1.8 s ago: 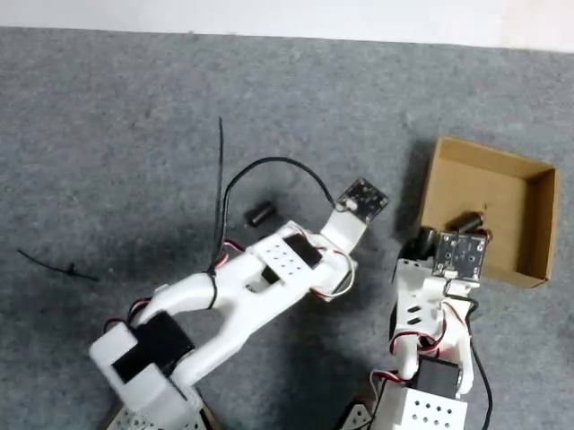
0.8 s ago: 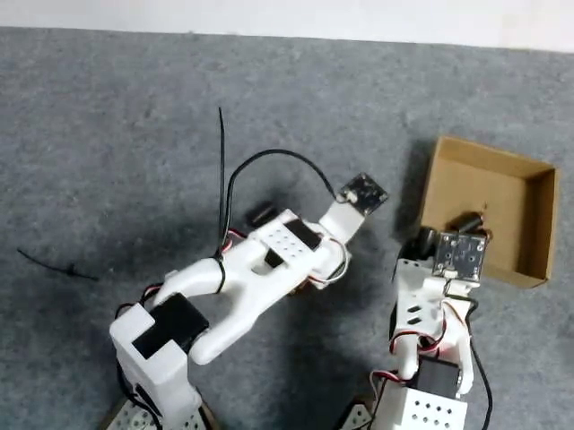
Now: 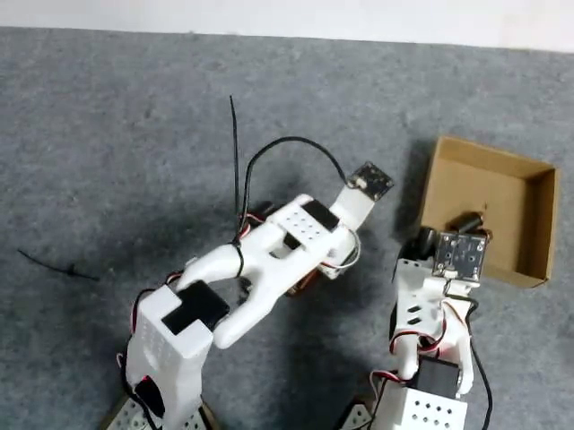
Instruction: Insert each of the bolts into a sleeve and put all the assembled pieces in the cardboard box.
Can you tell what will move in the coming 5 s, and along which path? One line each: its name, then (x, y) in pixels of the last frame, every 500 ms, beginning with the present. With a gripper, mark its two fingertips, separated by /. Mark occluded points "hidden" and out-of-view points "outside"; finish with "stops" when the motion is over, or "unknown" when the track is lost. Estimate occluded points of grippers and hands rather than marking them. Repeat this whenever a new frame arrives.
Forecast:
copper bolt: hidden hidden hidden (304, 222) (280, 193) (280, 201) (278, 206) (270, 200) (263, 196) (266, 203) (270, 206)
black sleeve: (425, 242) (425, 242) (425, 242) (409, 241) (341, 239) (323, 241) (308, 243) (304, 243) (300, 244) (300, 244) (294, 247)
left gripper: (292, 259)/(304, 269) (297, 256)/(306, 265) (300, 244)/(311, 251) (300, 209)/(313, 212) (270, 176)/(283, 176) (269, 183)/(282, 181) (266, 187)/(279, 183) (257, 181)/(270, 176) (250, 176)/(263, 171) (254, 183)/(266, 178) (256, 187)/(269, 182)
right gripper: (415, 239)/(436, 242) (415, 239)/(436, 242) (415, 239)/(436, 242) (399, 239)/(419, 240) (331, 241)/(350, 233) (314, 244)/(332, 234) (299, 247)/(316, 235) (295, 247)/(312, 235) (291, 248)/(308, 235) (291, 248)/(308, 235) (285, 251)/(302, 236)

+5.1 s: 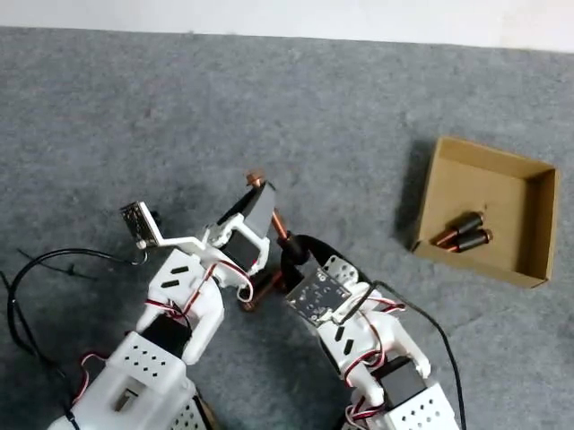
copper bolt: (271, 206) (281, 213) (292, 220) (305, 232) (319, 232) (334, 232) (388, 216) (429, 209) (441, 213) (448, 210) hidden
black sleeve: (292, 248) (299, 245) (305, 243) (311, 240) (319, 233) (331, 228) (386, 211) (429, 203) (442, 206) hidden hidden
left gripper: (257, 187)/(270, 183) (267, 195)/(280, 190) (277, 202)/(289, 197) (287, 216)/(302, 211) (281, 218)/(310, 216) (269, 211)/(294, 208) (244, 203)/(270, 196) (222, 201)/(250, 190) (210, 204)/(238, 193) stops
right gripper: (283, 252)/(300, 236) (289, 248)/(306, 234) (295, 245)/(311, 231) (302, 243)/(319, 229) (309, 238)/(327, 224) (320, 232)/(339, 219) (375, 209)/(396, 204) (418, 199)/(439, 199) (432, 203)/(452, 206) (442, 200)/(462, 207) (436, 206)/(461, 214)

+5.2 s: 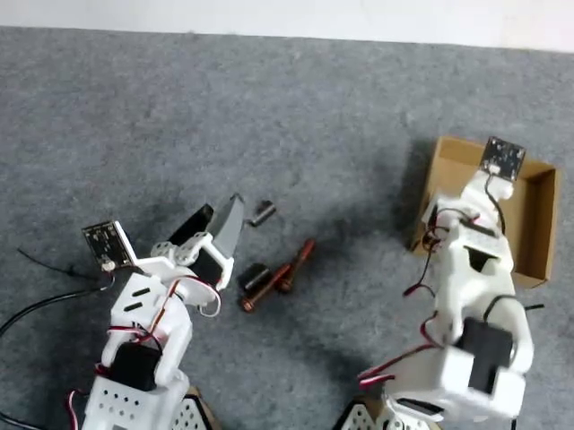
black sleeve: (260, 213) (260, 213) (260, 213) hidden hidden hidden hidden (268, 220) (287, 213) hidden (343, 224)
left gripper: (209, 204)/(238, 193) (179, 211)/(207, 195) (135, 216)/(160, 193) (131, 216)/(156, 193) (128, 217)/(153, 193) (128, 217)/(153, 193) (128, 217)/(153, 193) (128, 217)/(153, 193) (128, 217)/(153, 193) (134, 217)/(160, 195) (174, 225)/(201, 211)
right gripper: (434, 207)/(463, 216) (375, 225)/(403, 223) (296, 248)/(323, 234) (270, 232)/(296, 218) (249, 219)/(275, 207) (251, 222)/(276, 212) (253, 223)/(274, 215) (260, 221)/(279, 215) (286, 213)/(306, 209) (319, 211)/(339, 211) (332, 223)/(354, 224)

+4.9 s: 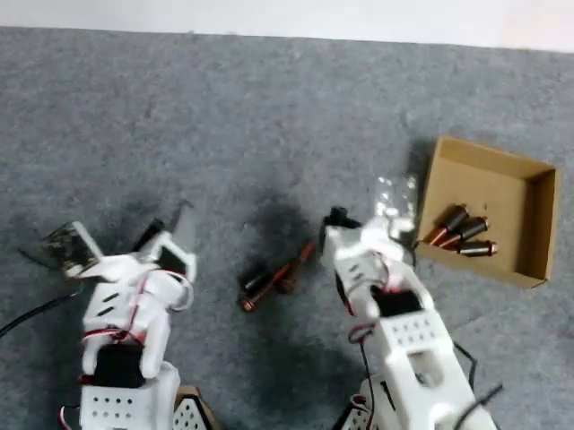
black sleeve: (337, 220) (367, 240) (378, 248) stops
copper bolt: (265, 288) (265, 288) (265, 288) (265, 288) (265, 288) (265, 288) (265, 288) (265, 288) (265, 288) (253, 275) (237, 259)
left gripper: (159, 219)/(187, 202) (234, 252)/(261, 251) (244, 282)/(266, 297) (250, 283)/(275, 297) (253, 287)/(276, 305) (251, 287)/(274, 306) (250, 287)/(274, 306) (247, 285)/(267, 305) (254, 285)/(266, 298) (243, 274)/(255, 283) (228, 259)/(240, 267)
right gripper: (326, 219)/(348, 219) (356, 238)/(377, 240) (368, 245)/(389, 248) stops

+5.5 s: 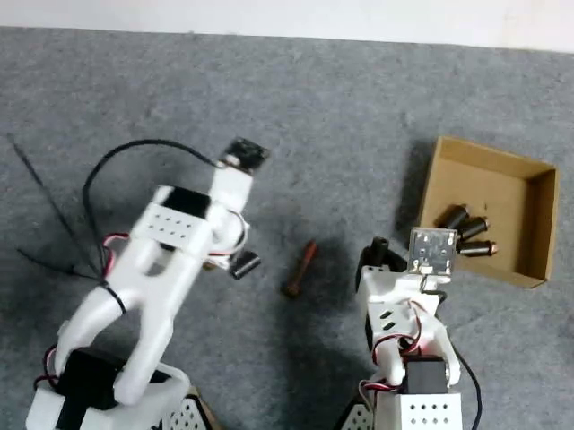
copper bolt: (221, 243) hidden hidden hidden hidden (187, 248) (187, 248) (187, 247) (186, 246) (185, 246) (181, 249)
left gripper: (213, 244)/(226, 251) (185, 236)/(198, 242) (180, 239)/(188, 250) (174, 240)/(178, 251) (167, 240)/(180, 238) (159, 240)/(181, 226) (165, 250)/(185, 232) (172, 260)/(189, 238) (167, 257)/(182, 238) (162, 254)/(175, 237) (162, 251)/(171, 239)

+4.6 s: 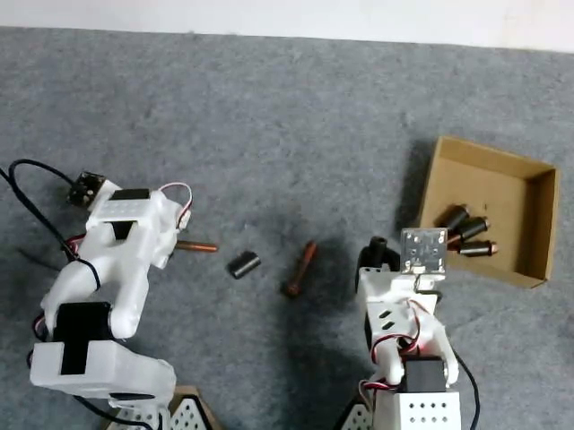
black sleeve: (377, 252) (377, 252) (361, 252) (325, 255) (294, 260) (276, 262) (279, 262) stops
copper bolt: (185, 245) (181, 250) (187, 248) (209, 237) (229, 228) (242, 224) (245, 227) (248, 230) (251, 233) (261, 241) (272, 250)
left gripper: (161, 254)/(174, 237) (162, 250)/(171, 239) (170, 243)/(179, 233) (191, 229)/(202, 219) (210, 219)/(223, 208) (223, 213)/(236, 203) (226, 215)/(239, 205) (229, 217)/(242, 207) (232, 220)/(246, 211) (242, 228)/(255, 219) (252, 235)/(266, 227)
right gripper: (366, 249)/(387, 250) (366, 249)/(387, 250) (350, 250)/(372, 249) (314, 255)/(335, 248) (283, 262)/(301, 249) (265, 266)/(282, 250) (268, 265)/(284, 249) stops

